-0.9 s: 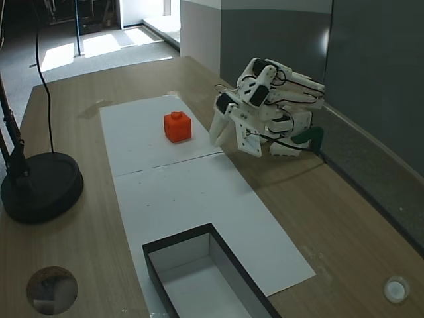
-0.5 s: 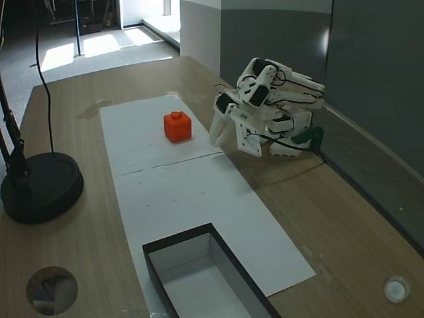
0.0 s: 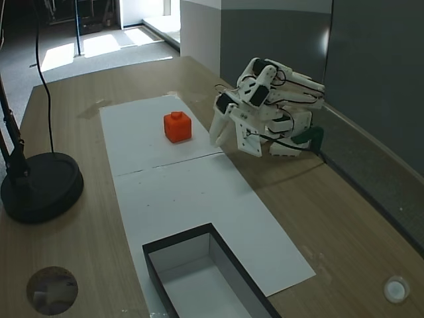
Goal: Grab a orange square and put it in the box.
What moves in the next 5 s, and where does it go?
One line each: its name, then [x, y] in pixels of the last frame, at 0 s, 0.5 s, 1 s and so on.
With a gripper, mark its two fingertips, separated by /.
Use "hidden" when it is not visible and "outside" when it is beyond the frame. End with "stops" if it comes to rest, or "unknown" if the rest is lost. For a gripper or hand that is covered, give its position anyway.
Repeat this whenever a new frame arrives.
orange cube: [178, 127] [178, 127] [177, 125] [176, 122] [175, 119] [177, 121] [188, 109] [189, 141] [181, 172] [231, 218] [229, 242]
white robot gripper: [212, 144]/[217, 146] [174, 73]/[185, 92] [171, 88]/[185, 103] [168, 103]/[185, 114] [165, 119]/[185, 125] [167, 118]/[184, 123] [180, 102]/[197, 106] [187, 136]/[203, 133] [176, 164]/[198, 161] [232, 217]/[241, 206] [221, 220]/[230, 209]

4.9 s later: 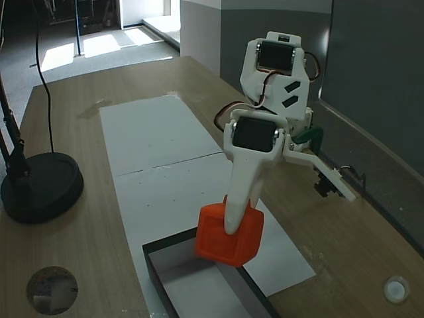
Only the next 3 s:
orange cube: [229, 233] [226, 278] [223, 313] stops
white robot gripper: [230, 233]/[239, 221] [187, 166]/[195, 162] [169, 90]/[173, 92] [231, 5]/[230, 9] [230, 37]/[229, 42] [221, 85]/[224, 89] [213, 133]/[218, 136]

